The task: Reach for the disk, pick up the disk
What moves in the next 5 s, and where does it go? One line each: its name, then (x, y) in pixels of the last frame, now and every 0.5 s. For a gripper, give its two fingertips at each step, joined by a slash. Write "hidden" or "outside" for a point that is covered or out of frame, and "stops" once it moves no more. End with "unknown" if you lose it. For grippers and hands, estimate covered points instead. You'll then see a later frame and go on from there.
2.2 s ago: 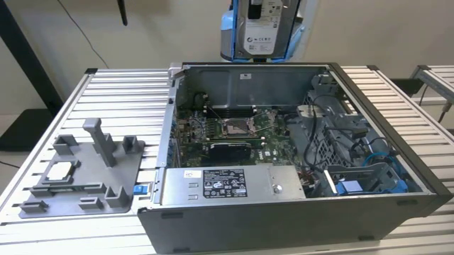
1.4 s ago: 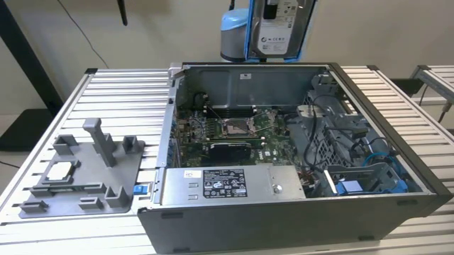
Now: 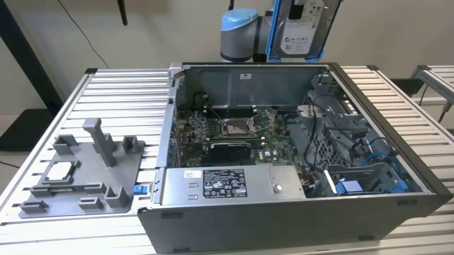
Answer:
hard drive in blue caddy: (302, 20) (311, 19) (321, 19) (330, 19) (331, 19) (333, 19) (334, 19) (335, 20) (336, 20) (339, 22) (341, 23)
gripper: (294, 13)/(294, 13) (303, 13)/(303, 13) (313, 13)/(313, 13) (322, 13)/(322, 13) (324, 13)/(324, 13) (325, 13)/(325, 13) (325, 13)/(325, 13) (325, 13)/(325, 13) (326, 14)/(326, 14) (328, 15)/(328, 15) (330, 17)/(330, 17)

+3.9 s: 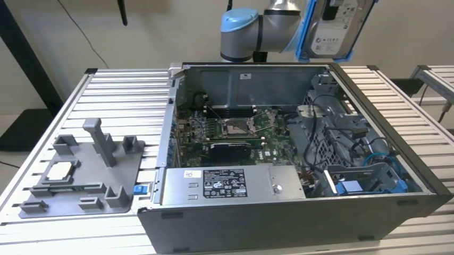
hard drive in blue caddy: (336, 20) (338, 21) (340, 23) (343, 25) (345, 26) (348, 28) (352, 31) (355, 33) (359, 36) (363, 38) (367, 41)
gripper: (326, 13)/(326, 13) (327, 15)/(327, 15) (329, 16)/(329, 16) (331, 18)/(331, 18) (334, 21)/(334, 21) (336, 23)/(336, 23) (339, 26)/(339, 26) (342, 28)/(342, 28) (345, 31)/(345, 31) (348, 34)/(348, 34) (352, 37)/(352, 37)

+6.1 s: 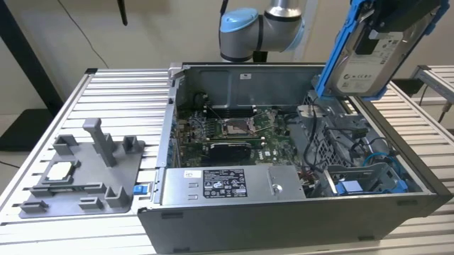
hard drive in blue caddy: (377, 49) (381, 53) (386, 58) (390, 63) (395, 70) (400, 77) (404, 82) (405, 85) (406, 87) (407, 89) (406, 93)
gripper: (361, 46)/(361, 46) (366, 51)/(366, 51) (371, 56)/(371, 56) (377, 62)/(377, 62) (384, 69)/(384, 69) (390, 77)/(390, 77) (393, 82)/(393, 82) (394, 84)/(394, 84) (394, 84)/(394, 84) (395, 86)/(395, 86) (398, 93)/(398, 93)

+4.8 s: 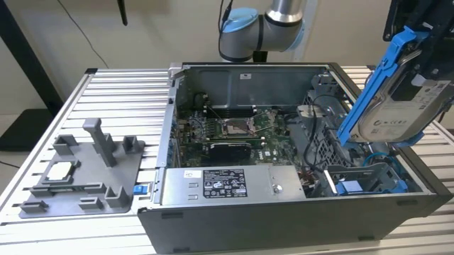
hard drive in blue caddy: (407, 90) (404, 97) (402, 104) (402, 109) (404, 112) (404, 112) (403, 113) (402, 116) (400, 118) (397, 121) (395, 124)
gripper: (398, 90)/(398, 90) (396, 96)/(396, 96) (392, 102)/(392, 102) (393, 107)/(393, 107) (395, 109)/(395, 109) (396, 109)/(396, 109) (395, 110)/(395, 110) (394, 111)/(394, 111) (392, 113)/(392, 113) (392, 114)/(392, 114) (390, 117)/(390, 117)

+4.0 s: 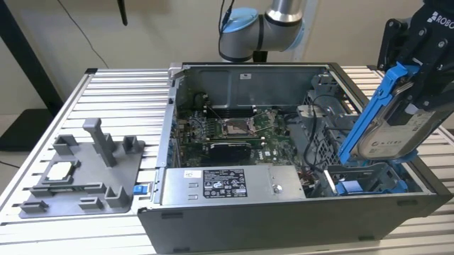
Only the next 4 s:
hard drive in blue caddy: (400, 118) (397, 121) (395, 124) (392, 127) (389, 130) (390, 131) stops
gripper: (392, 113)/(392, 113) (392, 114)/(392, 114) (390, 117)/(390, 117) (387, 122)/(387, 122) (386, 124)/(386, 124) (385, 124)/(385, 124) (386, 126)/(386, 126) stops

